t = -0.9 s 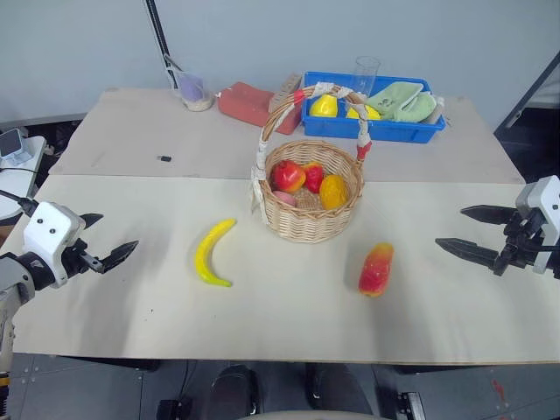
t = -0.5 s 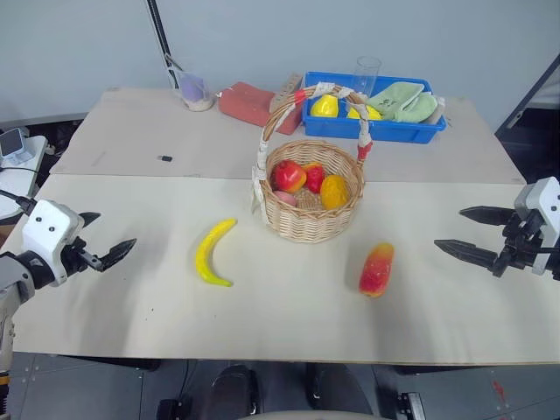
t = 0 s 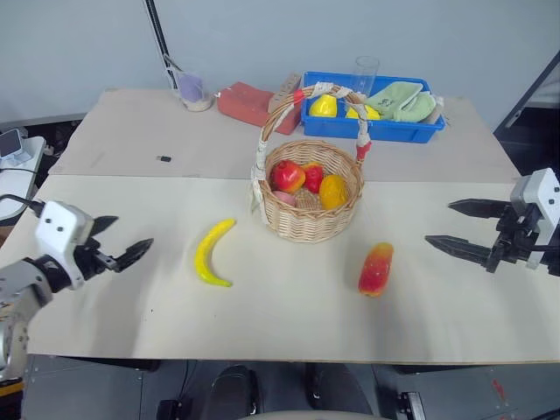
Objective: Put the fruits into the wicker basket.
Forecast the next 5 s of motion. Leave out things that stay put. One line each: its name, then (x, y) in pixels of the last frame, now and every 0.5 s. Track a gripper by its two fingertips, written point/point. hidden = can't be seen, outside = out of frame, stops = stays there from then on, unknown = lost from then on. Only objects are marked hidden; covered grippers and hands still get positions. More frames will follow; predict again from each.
yellow banana: (208, 253) (208, 253) (211, 248) (265, 210) (313, 179) (311, 181) stops
red-yellow mango: (376, 270) (376, 270) (376, 270) (376, 270) (376, 270) (376, 270) (376, 270) (376, 270) (374, 269) (377, 262) (344, 193)
left gripper: (119, 217)/(154, 239) (180, 242)/(212, 257) (193, 246)/(212, 252) (247, 204)/(261, 214) (295, 170)/(309, 188) (301, 173)/(314, 203) (307, 176)/(319, 219) (280, 205)/(280, 257) (269, 219)/(263, 275) (258, 208)/(257, 264) (244, 195)/(251, 250)
right gripper: (447, 206)/(424, 237) (372, 209)/(367, 259) (362, 207)/(362, 259) (373, 201)/(371, 253) (391, 198)/(383, 249) (399, 204)/(387, 251) (406, 210)/(391, 253) (406, 239)/(380, 266) (395, 251)/(359, 273) (393, 248)/(365, 268) (360, 185)/(336, 204)

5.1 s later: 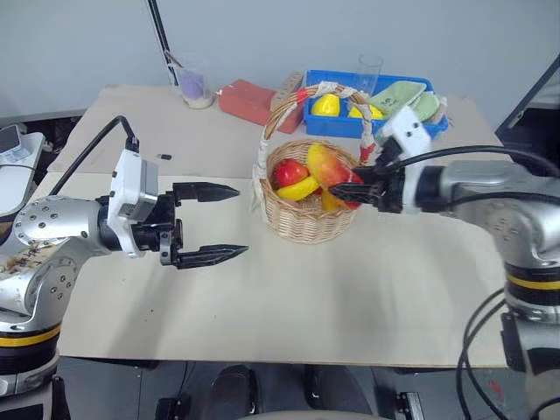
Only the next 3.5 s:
yellow banana: (308, 185) (308, 185) (308, 185) (308, 185) (305, 184) (387, 168) (405, 182) (407, 185)
red-yellow mango: (335, 176) (321, 189) (318, 192) (318, 192) (310, 188) (386, 174) (403, 190) (405, 192)
wicker basket: (312, 177) (312, 177) (312, 177) (312, 177) (309, 170) (393, 152) (411, 170) (414, 171)
left gripper: (241, 192)/(249, 248) (243, 184)/(254, 239) (248, 181)/(260, 235) (254, 175)/(265, 230) (255, 172)/(267, 226) (262, 165)/(275, 220) (263, 157)/(278, 208) (215, 175)/(237, 215)
right gripper: (352, 170)/(328, 189) (331, 148)/(304, 174) (380, 146)/(350, 175) (376, 136)/(346, 156) (368, 140)/(349, 149) (462, 140)/(447, 141) (483, 149)/(460, 147) (516, 178)/(476, 194)

